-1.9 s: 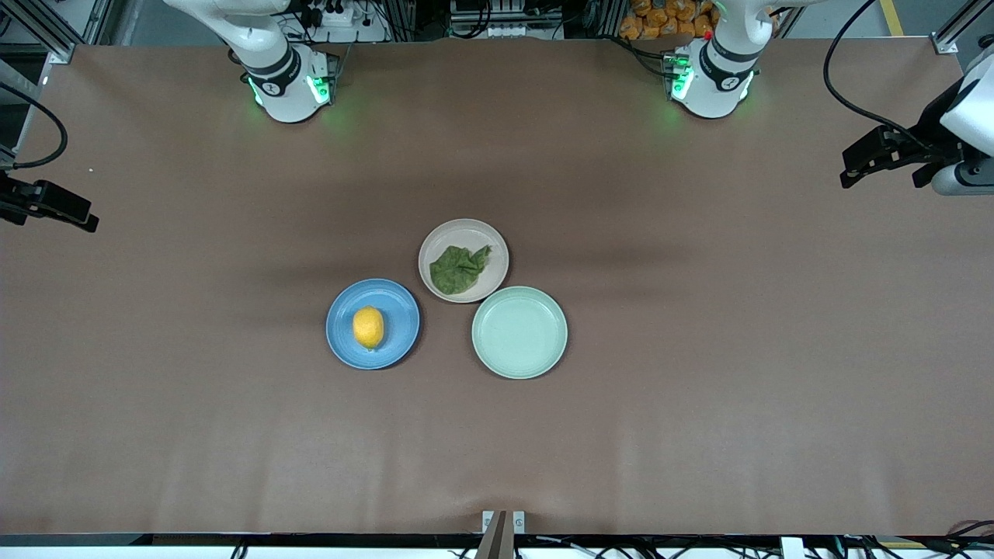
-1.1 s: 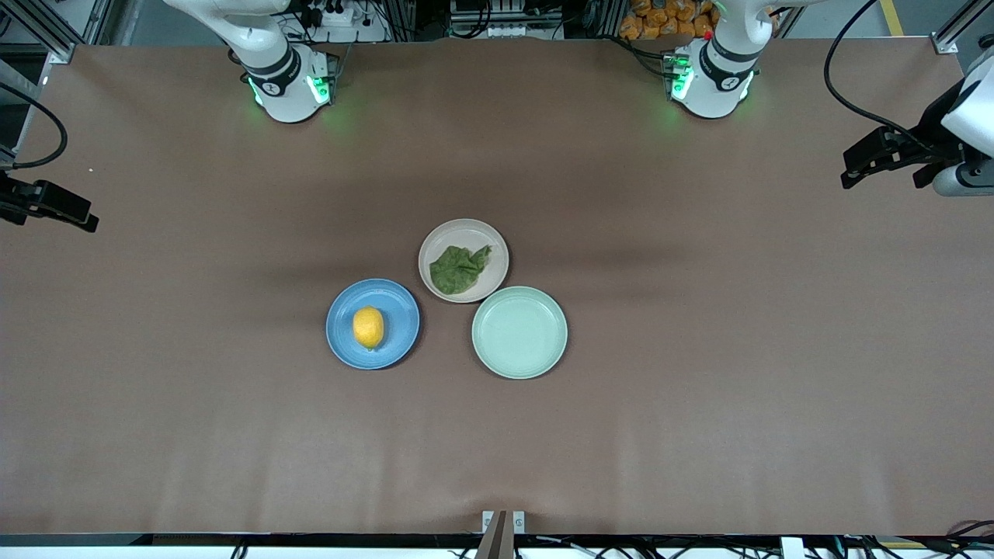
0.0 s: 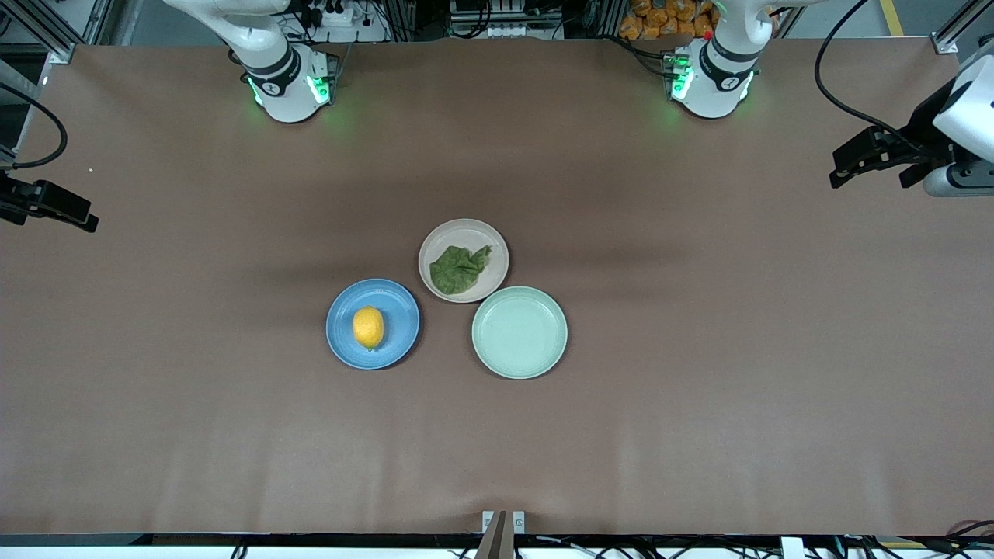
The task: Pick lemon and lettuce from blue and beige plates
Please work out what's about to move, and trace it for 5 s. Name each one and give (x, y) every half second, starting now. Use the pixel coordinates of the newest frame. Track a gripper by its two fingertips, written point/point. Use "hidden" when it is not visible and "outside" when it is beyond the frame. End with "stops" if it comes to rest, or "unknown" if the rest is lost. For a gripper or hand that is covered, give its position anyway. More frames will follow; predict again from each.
robot's left gripper: (835, 183)/(899, 182) (805, 199)/(867, 199) (731, 266)/(786, 266) (675, 298)/(726, 296) (637, 303)/(687, 299) (597, 306)/(646, 303) (561, 305)/(607, 296) (504, 288)/(548, 281) (462, 276)/(504, 271) (451, 270)/(492, 266) (444, 273)/(483, 270)
robot's right gripper: (29, 219)/(94, 226) (29, 219)/(94, 226) (30, 218)/(95, 224) (45, 218)/(108, 224) (69, 230)/(129, 234) (95, 234)/(154, 235) (152, 239)/(210, 236) (212, 268)/(263, 265) (266, 285)/(314, 280) (328, 299)/(372, 296) (338, 315)/(381, 313)

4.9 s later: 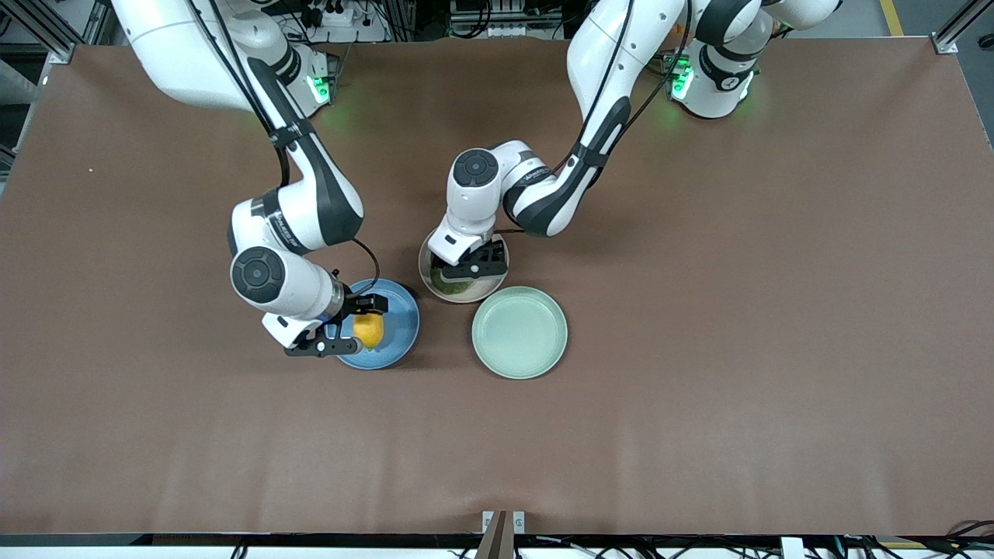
yellow lemon: (368, 328) (368, 328) (368, 328) (368, 328) (367, 328) (361, 329) (310, 328) (260, 322) (210, 317) (223, 314) (241, 315)
green lettuce leaf: (458, 269) (457, 269) (457, 269) (458, 269) hidden hidden (617, 323) (661, 321) (708, 318) (673, 331) (674, 332)
robot's left gripper: (445, 272)/(484, 269) (447, 273)/(481, 270) (458, 272)/(462, 271) (457, 277)/(458, 277) (490, 295)/(491, 295) (539, 314)/(540, 313) (598, 325)/(599, 325) (660, 326)/(662, 326) (699, 326)/(711, 323) (710, 331)/(754, 316) (723, 320)/(769, 303)
robot's right gripper: (336, 312)/(379, 309) (343, 322)/(384, 320) (348, 327)/(388, 325) (351, 328)/(387, 326) (358, 327)/(384, 327) (350, 327)/(377, 327) (301, 328)/(329, 327) (244, 328)/(275, 327) (198, 317)/(229, 318) (212, 312)/(240, 314) (229, 314)/(255, 316)

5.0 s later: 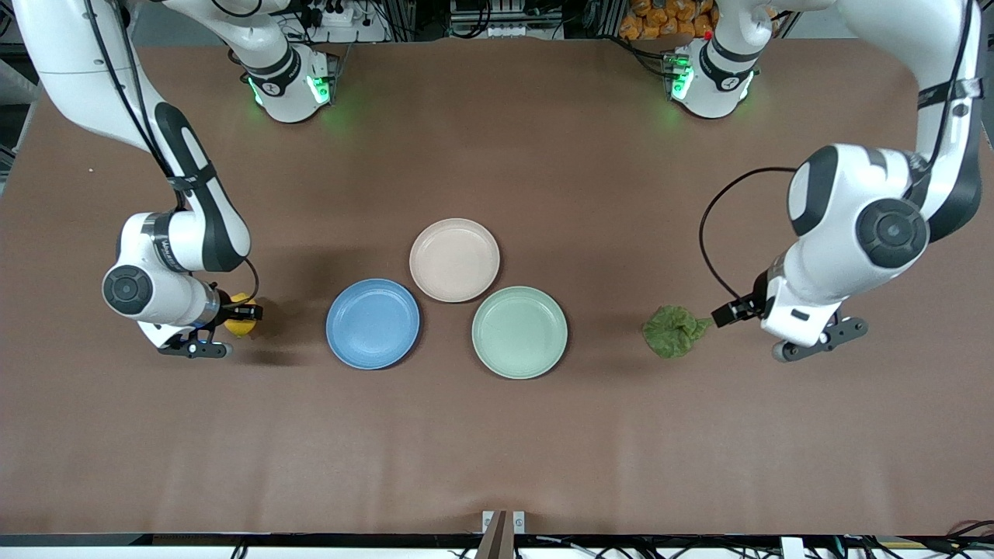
robot's left gripper: (722, 322)/(768, 304) (715, 272)/(763, 257) (723, 253)/(773, 239) (767, 240)/(827, 234) (773, 181)/(839, 179) (798, 156)/(866, 153) (806, 160)/(875, 156) (785, 168)/(854, 169) (793, 166)/(863, 169) (799, 162)/(869, 165) (803, 165)/(874, 167)
robot's right gripper: (229, 314)/(255, 315) (231, 317)/(257, 319) (230, 317)/(260, 319) (215, 313)/(256, 316) (206, 313)/(249, 316) (205, 300)/(250, 302) (223, 293)/(265, 293) (223, 273)/(266, 273) (214, 264)/(257, 265) (172, 266)/(216, 270) (136, 243)/(187, 246)

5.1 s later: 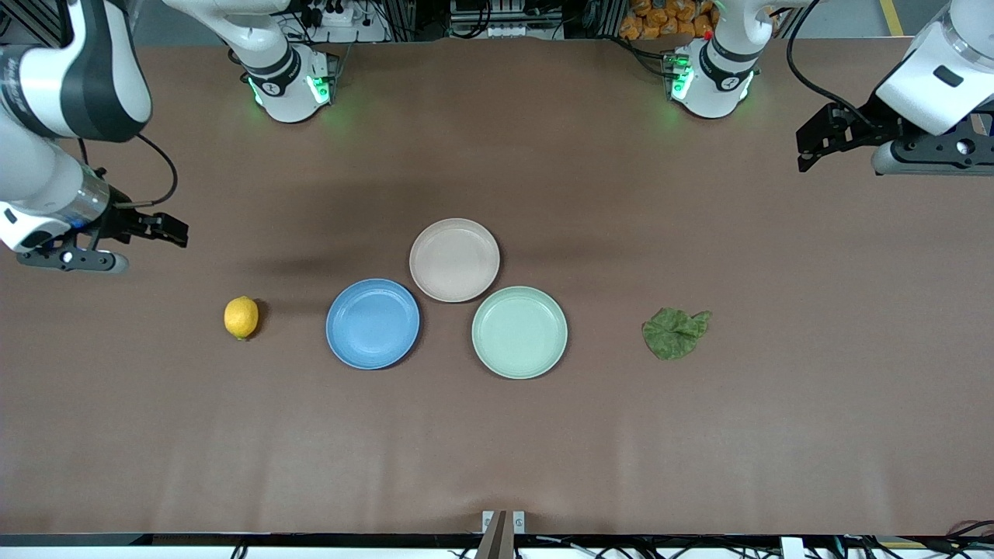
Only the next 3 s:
robot's left gripper: (803, 167)/(873, 169) (814, 171)/(884, 172) (831, 175)/(900, 173) stops
robot's right gripper: (131, 239)/(184, 242) (111, 220)/(167, 223) (104, 217)/(161, 221) (80, 221)/(141, 225) (46, 209)/(110, 213) (20, 214)/(89, 216) (8, 211)/(80, 215)

